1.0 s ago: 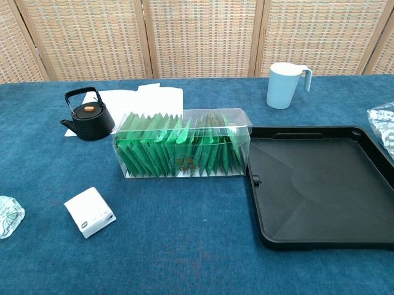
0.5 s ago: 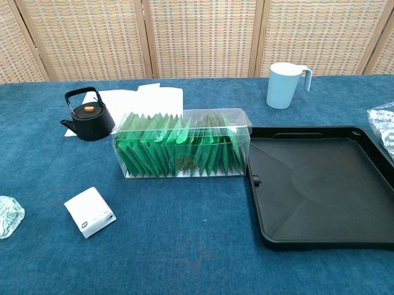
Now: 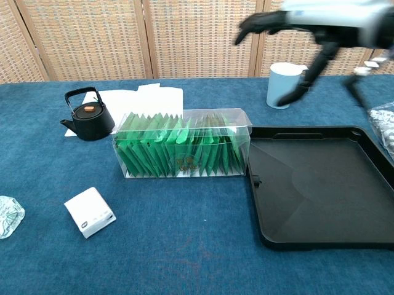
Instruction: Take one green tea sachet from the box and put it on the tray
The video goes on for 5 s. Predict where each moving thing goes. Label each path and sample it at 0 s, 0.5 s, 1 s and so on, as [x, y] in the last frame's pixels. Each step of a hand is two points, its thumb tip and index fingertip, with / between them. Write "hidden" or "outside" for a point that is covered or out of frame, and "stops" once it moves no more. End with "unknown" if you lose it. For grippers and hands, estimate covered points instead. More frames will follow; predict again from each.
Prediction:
clear plastic box lid: [183, 120] [183, 120] [183, 120] [183, 118] [181, 98] [183, 87] [185, 95] stops
five-fingered robot hand: [278, 104]/[236, 43] [188, 120]/[160, 73] [191, 129]/[169, 92] [196, 133]/[177, 107] [195, 96]/[180, 85] [210, 69]/[200, 64] [203, 87]/[191, 61] [203, 122]/[175, 94] [199, 132]/[175, 108] [194, 137]/[173, 113] [194, 140]/[175, 118]

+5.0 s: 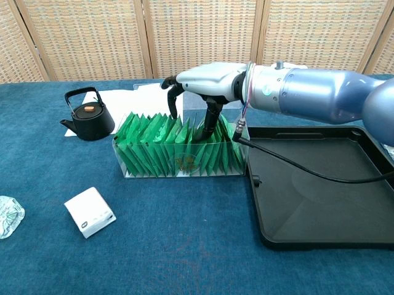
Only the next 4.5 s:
green tea sachet: [190, 146] [190, 146] [189, 145] [187, 146] [184, 138] [183, 103] [199, 69] [277, 106] [306, 153] [303, 187]
green tea sachet: [181, 146] [181, 146] [180, 147] [178, 148] [172, 144] [169, 111] [179, 76] [261, 108] [290, 154] [284, 189]
five-fingered robot hand: [194, 140]/[175, 118] [194, 136]/[180, 123] [191, 131]/[184, 126] [188, 130]/[184, 128] [184, 122]/[180, 119] [183, 84]/[180, 81] [201, 46]/[198, 43] [282, 79]/[277, 77] [340, 103]/[315, 71] [379, 100]/[326, 23]

